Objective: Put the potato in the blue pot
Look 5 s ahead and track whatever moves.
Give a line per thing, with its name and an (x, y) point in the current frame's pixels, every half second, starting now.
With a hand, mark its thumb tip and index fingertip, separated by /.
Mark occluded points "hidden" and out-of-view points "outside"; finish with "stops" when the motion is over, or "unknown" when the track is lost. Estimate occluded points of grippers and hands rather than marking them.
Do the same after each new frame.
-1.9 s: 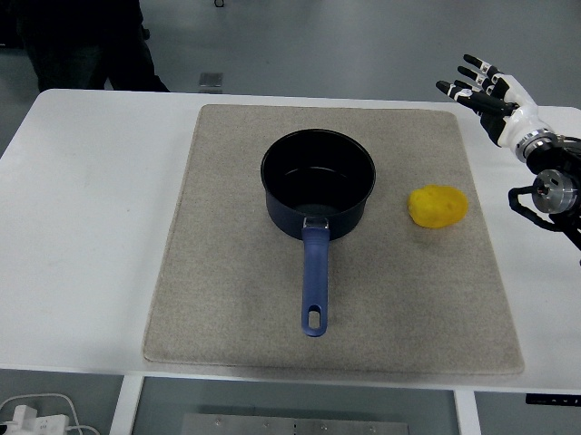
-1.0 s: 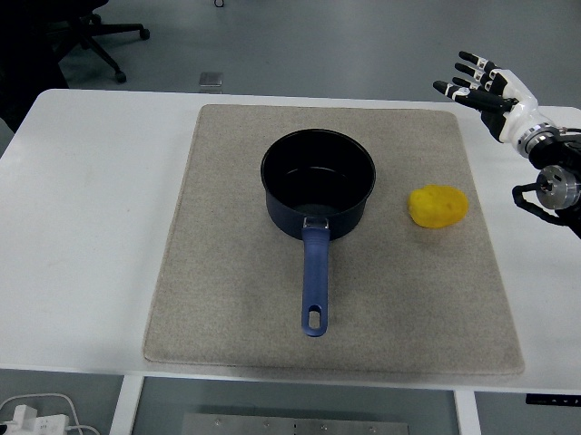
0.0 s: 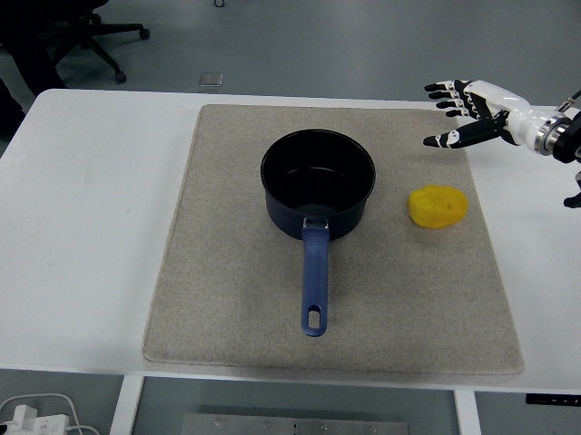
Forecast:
yellow potato: (438, 206) (438, 206) (438, 206) (438, 206) (438, 206) (439, 209) (439, 213) (443, 204) (441, 149) (437, 107) (376, 105)
five-fingered robot hand: (425, 141)/(426, 88) (443, 195)/(427, 141) (445, 206)/(427, 151) (442, 215)/(423, 160) (433, 226)/(415, 170) (428, 222)/(414, 184) (423, 229)/(409, 197) (424, 220)/(412, 189) (421, 165)/(409, 132) (416, 124)/(404, 90) (355, 124)/(340, 89)

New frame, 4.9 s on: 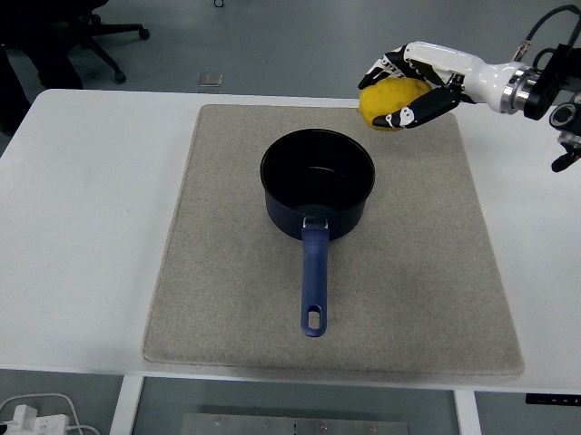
yellow potato: (395, 103) (320, 110) (282, 135) (291, 143) (302, 149) (314, 149) (312, 164) (309, 189) (312, 194) stops
five-fingered robot hand: (374, 121)/(360, 87) (301, 130)/(284, 97) (264, 156)/(247, 124) (275, 162)/(258, 131) (286, 167)/(271, 136) (298, 166)/(282, 137) (302, 163)/(284, 125) (323, 147)/(302, 93) (357, 114)/(347, 59) (385, 83)/(393, 33) (402, 59)/(422, 27)

